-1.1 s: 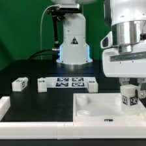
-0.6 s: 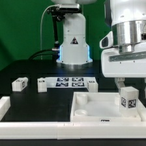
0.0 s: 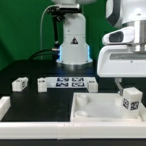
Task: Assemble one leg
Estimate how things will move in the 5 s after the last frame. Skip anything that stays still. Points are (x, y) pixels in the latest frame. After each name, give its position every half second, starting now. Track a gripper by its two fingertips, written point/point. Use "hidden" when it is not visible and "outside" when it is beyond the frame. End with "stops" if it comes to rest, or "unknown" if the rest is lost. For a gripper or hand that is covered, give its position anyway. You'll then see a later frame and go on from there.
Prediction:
white square tabletop: (106, 109) (106, 110) (106, 110) (108, 109) (108, 109) (109, 110) (109, 108) (108, 109) stops
gripper: (126, 96)/outside (117, 97)/(139, 96) (121, 97)/(144, 96) (127, 97)/(137, 96) (126, 97)/(137, 96) (128, 96)/(140, 97) (132, 94)/(141, 96) (127, 93)/outside (121, 94)/outside (121, 95)/(145, 94) (122, 95)/(142, 94)

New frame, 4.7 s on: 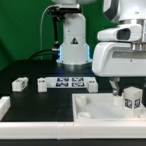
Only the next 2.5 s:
white table leg with tags: (133, 102) (133, 102) (133, 102) (128, 102) (119, 102) (114, 102)
white square tabletop: (108, 109) (108, 108) (107, 107) (104, 106) (98, 106) (95, 106)
gripper: (121, 95)/(142, 94) (123, 95)/(140, 94) (127, 95)/(136, 94) (125, 95)/(138, 95) (118, 94)/(129, 96) (113, 93)/(123, 96)

